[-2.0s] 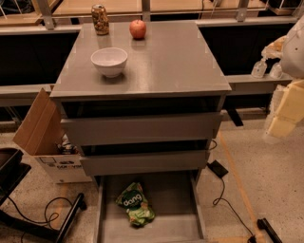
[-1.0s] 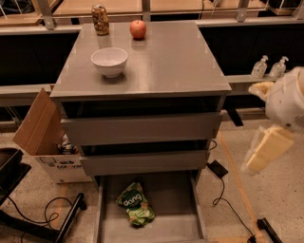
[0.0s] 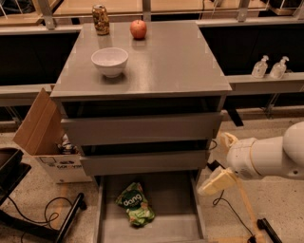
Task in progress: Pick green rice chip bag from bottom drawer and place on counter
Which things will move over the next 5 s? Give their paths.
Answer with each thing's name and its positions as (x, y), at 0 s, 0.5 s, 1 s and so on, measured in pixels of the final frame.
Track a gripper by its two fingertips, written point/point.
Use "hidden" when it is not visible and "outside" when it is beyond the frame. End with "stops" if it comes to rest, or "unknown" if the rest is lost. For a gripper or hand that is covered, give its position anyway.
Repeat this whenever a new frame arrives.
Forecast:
robot gripper: (200, 192)/(221, 136) (196, 191)/(217, 134) (179, 195)/(199, 140) (168, 199)/(188, 152) (166, 199)/(189, 161) (163, 202)/(186, 164) (156, 205)/(179, 170) (147, 210)/(167, 180) (137, 214)/(156, 186) (132, 215)/(150, 190) (132, 216)/(147, 196)

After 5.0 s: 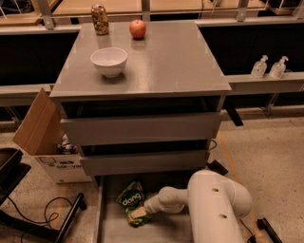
green rice chip bag: (135, 204) (136, 202) (136, 203) (137, 205) (142, 209) (150, 206) (160, 206) (171, 213) (182, 220) stops
robot gripper: (132, 216)/(147, 196) (132, 214)/(144, 200) (132, 214)/(143, 201) (134, 216)/(145, 203) (138, 220)/(149, 206) (145, 217)/(157, 204) (155, 217)/(167, 203) (165, 226)/(179, 211) (175, 236)/(191, 219) stops

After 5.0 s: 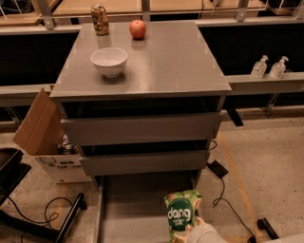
green rice chip bag: (183, 220) (191, 205) (198, 179) (207, 142) (214, 108) (212, 107) (209, 97) (204, 79) (202, 67) (200, 57) (200, 49)
robot gripper: (176, 236)/(193, 220) (182, 220)/(202, 203) (188, 193)/(209, 177) (192, 156)/(219, 141) (196, 122)/(225, 108) (194, 122)/(223, 107) (192, 111)/(220, 97) (187, 91)/(213, 79) (185, 77)/(209, 66) (184, 65)/(207, 55) (184, 56)/(207, 47)

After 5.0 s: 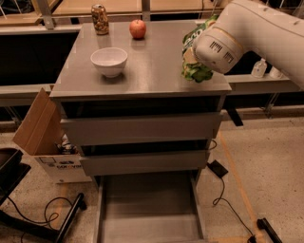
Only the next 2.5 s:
green rice chip bag: (200, 49) (195, 44) (187, 32) (189, 31) (191, 30) (192, 29)
robot gripper: (184, 56)/(207, 47) (180, 51)/(203, 42) (172, 40)/(195, 31) (174, 36)/(196, 30) (175, 33)/(197, 29) (176, 31)/(198, 28)

